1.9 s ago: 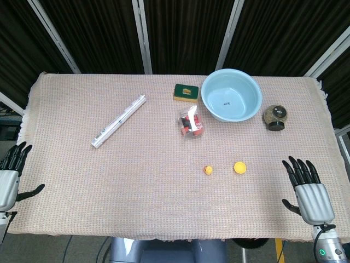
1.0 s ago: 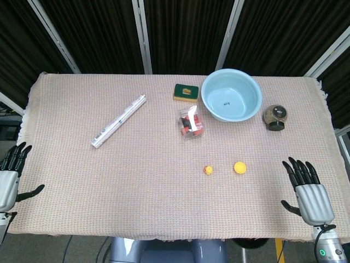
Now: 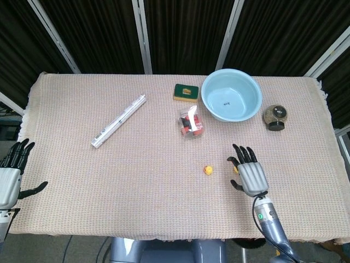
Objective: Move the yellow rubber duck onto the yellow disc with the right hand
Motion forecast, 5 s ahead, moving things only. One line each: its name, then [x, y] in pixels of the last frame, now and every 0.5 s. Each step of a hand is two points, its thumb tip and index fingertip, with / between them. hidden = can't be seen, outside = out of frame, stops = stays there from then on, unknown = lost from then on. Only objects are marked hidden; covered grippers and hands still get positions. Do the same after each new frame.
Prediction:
yellow rubber duck: [208, 170] [208, 170] [208, 170] [208, 170] [208, 170] [208, 169] [208, 170] [214, 168] [223, 167] [230, 168] [234, 169]
right robot hand: [231, 181]/[227, 159] [218, 178]/[214, 160] [210, 176]/[206, 161] [210, 175]/[207, 162] [207, 177]/[204, 164] [208, 176]/[206, 164] [210, 175]/[208, 164] [217, 173]/[214, 163] [226, 172]/[223, 161] [232, 174]/[230, 163] [235, 174]/[234, 163]

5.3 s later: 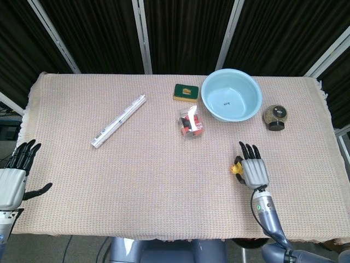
yellow rubber duck: [235, 169] [236, 169] [239, 167] [242, 166] [244, 166] [242, 169] stops
right robot hand: [237, 174]/[236, 163] [239, 174]/[237, 163] [242, 172]/[240, 162] [243, 172]/[242, 161] [246, 172]/[244, 161] [244, 173]/[242, 163] [243, 173]/[242, 163] [243, 174]/[242, 163] [242, 176]/[240, 162] [245, 177]/[242, 152] [265, 184]/[261, 149]

